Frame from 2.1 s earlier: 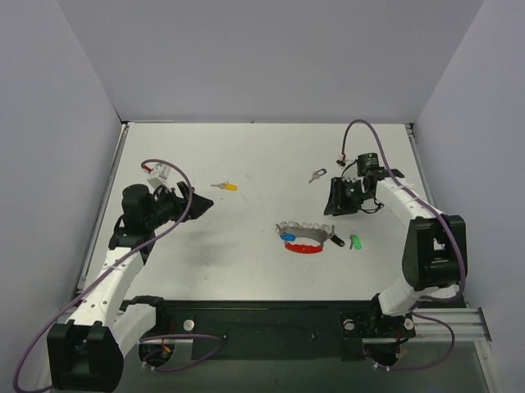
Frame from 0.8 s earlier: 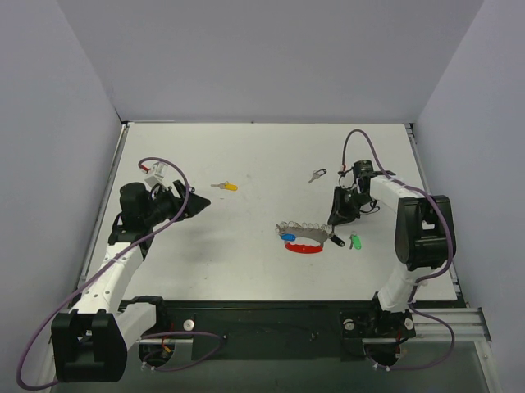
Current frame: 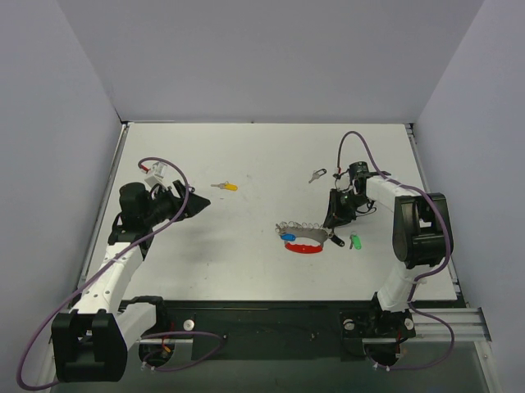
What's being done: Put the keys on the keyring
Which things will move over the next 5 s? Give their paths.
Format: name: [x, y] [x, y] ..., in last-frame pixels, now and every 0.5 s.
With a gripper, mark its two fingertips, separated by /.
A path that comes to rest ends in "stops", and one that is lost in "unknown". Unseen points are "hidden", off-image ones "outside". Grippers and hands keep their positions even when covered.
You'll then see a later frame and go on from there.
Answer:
metal keyring holder with red grip: [305, 237] [305, 237] [305, 237] [305, 237] [291, 242] [277, 246] stops
robot's left gripper: [197, 204]/[209, 201] [197, 204]/[209, 201] [197, 204]/[209, 201] [198, 203]/[210, 200] [241, 227]/[253, 225] [237, 229]/[249, 227] stops
robot's right gripper: [325, 226]/[328, 227] [323, 226]/[327, 227] [324, 227]/[326, 227] [324, 227]/[326, 227] [315, 228]/[317, 228] [292, 232]/[297, 231] [301, 230]/[305, 229] [297, 229]/[302, 225] [295, 232]/[300, 226] [290, 231]/[295, 225] [289, 231]/[293, 228]

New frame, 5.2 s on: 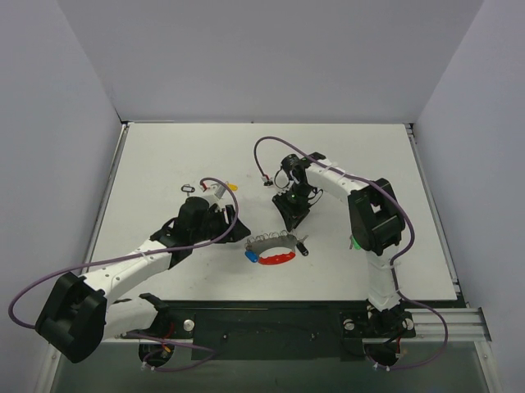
metal keyring holder with red grip: [274, 247] [274, 247] [274, 247] [274, 247] [276, 244] [289, 233] [309, 235] [304, 244] stops
robot's left gripper: [237, 232]/[250, 232] [237, 232]/[249, 231] [236, 232]/[248, 232] [235, 232]/[248, 232] [235, 231]/[247, 232] [226, 214]/[235, 212] [254, 213]/[260, 214] [269, 215]/[274, 232] [288, 216]/[290, 227] [294, 218]/[295, 225] [296, 222]/[297, 226]
robot's right gripper: [289, 231]/[293, 228] [289, 232]/[293, 229] [289, 233]/[294, 230] [290, 236]/[292, 235] [291, 229]/[292, 228] [299, 215]/[300, 213] [313, 217]/[311, 215] [304, 224]/[302, 222] stops

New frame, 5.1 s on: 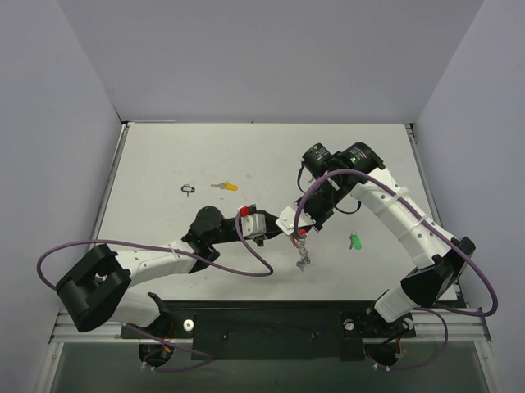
metal keyring holder with red grip: [301, 245] [290, 242] [284, 236] [285, 230] [284, 230] [283, 231] [283, 230] [284, 232] [282, 236] stops
robot's left gripper: [297, 225]/[297, 225] [290, 224]/[290, 224] [286, 214]/[286, 214] [288, 213]/[288, 213] [286, 209]/[286, 209] [286, 210]/[286, 210] [287, 210]/[287, 210] [287, 210]/[287, 210] [286, 212]/[286, 212] [285, 217]/[285, 217] [284, 217]/[284, 217]
robot's right gripper: [301, 226]/[299, 224] [300, 232]/[298, 229] [311, 233]/[308, 223] [293, 215]/[295, 207] [292, 215]/[294, 206] [292, 215]/[292, 206] [290, 214]/[290, 209] [287, 215]/[287, 213] [287, 217]/[287, 215] [286, 222]/[286, 221] [287, 222]/[287, 221]

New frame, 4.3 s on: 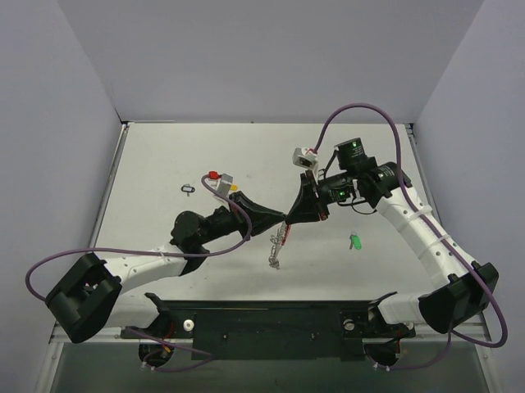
metal keyring holder with red grip: [280, 239] [281, 239] [282, 239] [280, 236] [279, 233] [282, 236] [284, 239] [284, 240] [285, 241] [286, 238] [291, 238]
robot's left gripper: [284, 216]/[284, 216] [285, 218]/[285, 218] [286, 218]/[286, 218] [281, 216]/[281, 216] [282, 217]/[282, 217] [284, 220]/[284, 220] [285, 222]/[285, 222] [287, 222]/[287, 222] [288, 223]/[288, 223] [286, 220]/[288, 232] [279, 216]/[281, 228]
robot's right gripper: [286, 221]/[286, 219] [286, 223]/[286, 221] [288, 224]/[288, 222] [294, 230]/[294, 219] [303, 245]/[296, 226] [295, 236]/[290, 223] [292, 233]/[289, 223] [288, 230]/[287, 226] [289, 230]/[288, 228] [291, 228]/[291, 226] [298, 234]/[299, 232]

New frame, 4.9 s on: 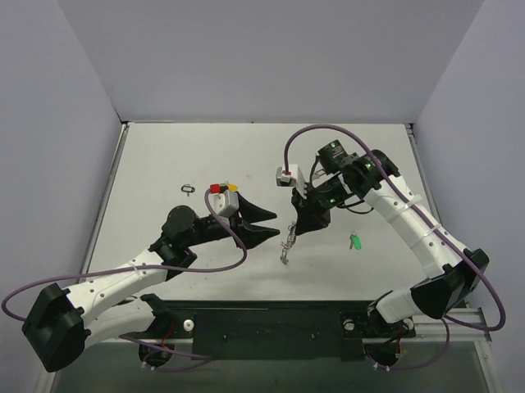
metal keyring holder with red grip: [290, 237] [296, 240] [298, 244] [297, 248] [296, 244] [285, 241] [288, 228] [287, 225] [285, 234] stops
robot's left gripper: [276, 215]/[280, 230] [290, 222]/[291, 230] [295, 224]/[296, 231] [299, 227]/[299, 231] [300, 230]/[300, 230] [285, 227]/[285, 227] [284, 217]/[284, 217] [286, 211]/[286, 211] stops
robot's right gripper: [296, 233]/[296, 231] [304, 235]/[305, 233] [305, 236]/[305, 233] [304, 236]/[304, 234] [304, 237]/[304, 234] [306, 225]/[306, 213] [299, 223]/[298, 212] [291, 217]/[291, 213] [289, 217]/[289, 215] stops

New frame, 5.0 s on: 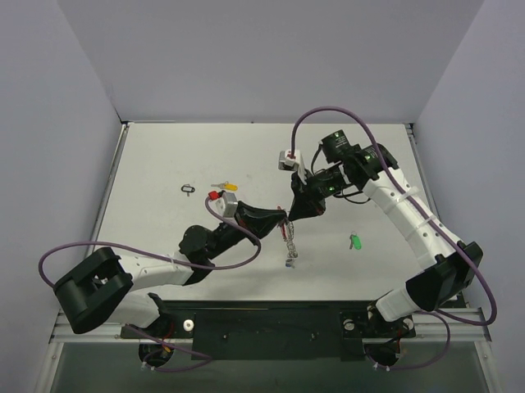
robot's right gripper: [289, 219]/[289, 217] [292, 221]/[292, 219] [296, 224]/[296, 221] [296, 220]/[296, 217] [299, 231]/[296, 219] [296, 230]/[293, 218] [292, 228]/[289, 219] stops

